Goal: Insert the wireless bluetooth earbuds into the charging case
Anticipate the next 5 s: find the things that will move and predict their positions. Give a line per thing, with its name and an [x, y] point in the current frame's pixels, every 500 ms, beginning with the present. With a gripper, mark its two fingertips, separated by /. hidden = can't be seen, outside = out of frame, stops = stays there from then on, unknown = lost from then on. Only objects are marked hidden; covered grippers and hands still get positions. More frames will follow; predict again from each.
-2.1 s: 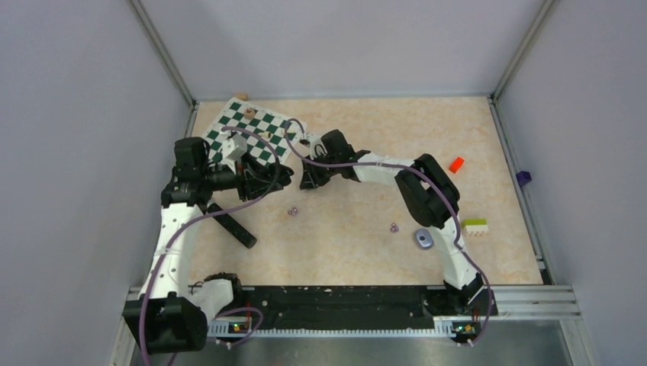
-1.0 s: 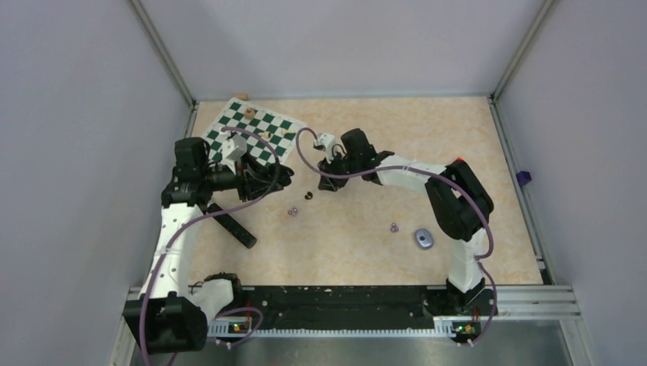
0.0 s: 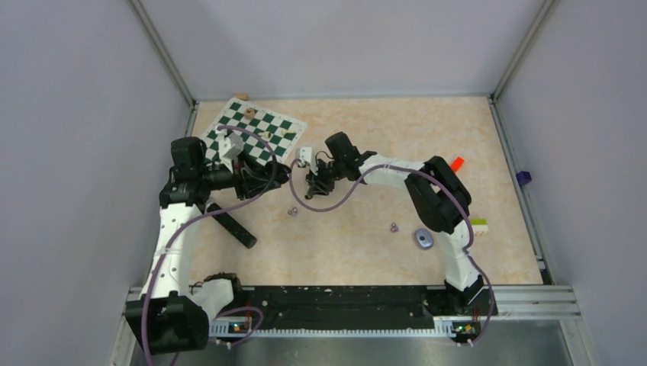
robot's right gripper: [308, 194]/[308, 186] [307, 195]/[309, 190] [313, 190]/[314, 187] [340, 181]/[342, 178] [312, 185]/[314, 180] [298, 203]/[300, 198] [297, 207]/[298, 202] [297, 204]/[299, 199] [299, 200]/[301, 195] [305, 198]/[306, 195] [310, 194]/[311, 192]

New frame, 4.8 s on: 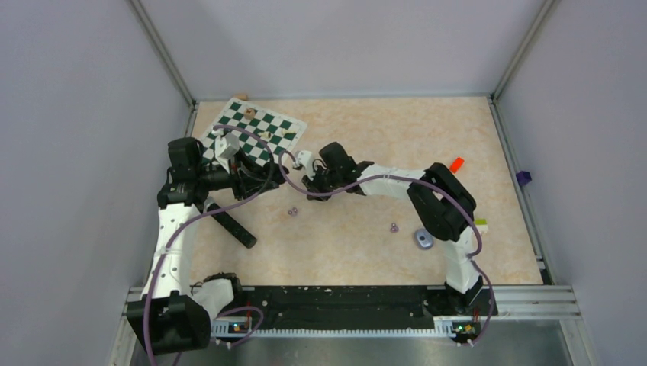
black earbud: [309, 197] [329, 174] [339, 135] [342, 136] [352, 155] hidden [365, 189] [366, 188] [367, 187] [367, 187] hidden
black charging case: [280, 173] [281, 175] [294, 169] [305, 168] [307, 176] stops
robot's left gripper: [278, 176]/[279, 183] [279, 179]/[280, 186] [288, 173]/[288, 179] [306, 171]/[304, 177] [304, 176]/[303, 183] [306, 174]/[308, 181] stops
robot's right gripper: [308, 197]/[309, 195] [327, 173]/[329, 171] [339, 126]/[341, 125] [342, 133]/[342, 131] [350, 152]/[351, 150] [373, 181]/[375, 180] [363, 185]/[370, 179] [360, 177]/[371, 168] [377, 181]/[383, 175] [368, 193]/[376, 182] [360, 190]/[371, 172]

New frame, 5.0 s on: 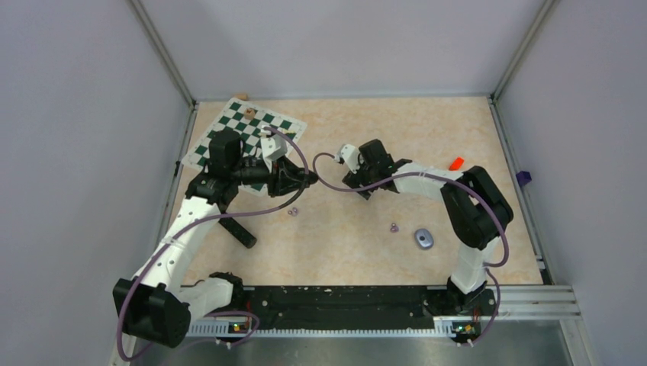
black charging case: [308, 178] [308, 178] [308, 178] [308, 178] [308, 178] [309, 178] [315, 181] [321, 184] [325, 187] stops
robot's left gripper: [308, 176]/[310, 183] [308, 176]/[310, 184] [308, 176]/[310, 184] [308, 176]/[310, 184] [308, 177]/[310, 184] [308, 177]/[310, 184] [309, 177]/[311, 184] [321, 184]/[322, 190] [325, 187]/[326, 193] stops
robot's right gripper: [360, 190]/[371, 172] [359, 195]/[364, 168] [369, 193]/[368, 166] [367, 189]/[366, 162] [362, 184]/[362, 157] [357, 180]/[361, 153] [358, 167]/[370, 144] [345, 175]/[353, 149] [329, 190]/[334, 164] stops

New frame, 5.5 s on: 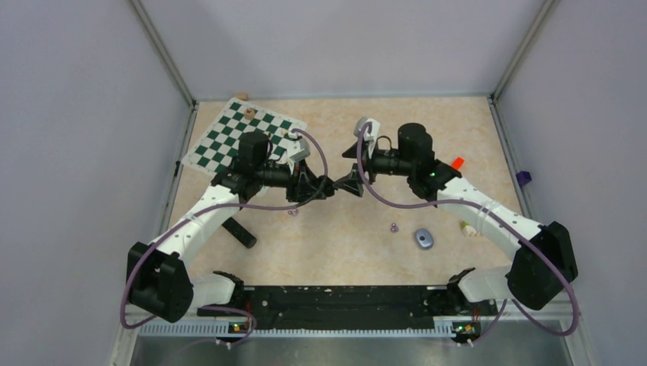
robot's right gripper: [333, 182]/[343, 155] [337, 174]/[350, 148] [364, 137]/[382, 126] [374, 158]/[383, 159] [372, 171]/[379, 172] [366, 175]/[370, 176] [367, 176]/[369, 177] [362, 179]/[365, 179] [363, 178]/[366, 179] stops

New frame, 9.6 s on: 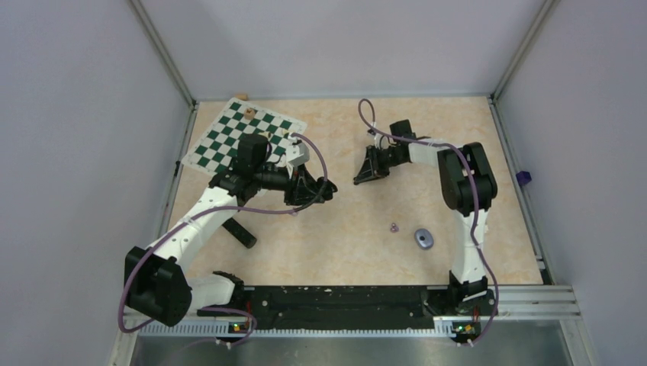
black earbud: [356, 180] [357, 180] [358, 179] [357, 179] [357, 179] [357, 179] [358, 177] [363, 138] [347, 159] [337, 173] [335, 183]
robot's right gripper: [356, 182]/[358, 182] [356, 182]/[357, 182] [358, 180]/[360, 180] [359, 179]/[361, 179] [358, 178]/[361, 178] [358, 178]/[360, 178] [359, 177]/[360, 177] [365, 138]/[366, 138] [352, 157]/[352, 155] [340, 173]/[340, 171] [332, 185]/[332, 183]

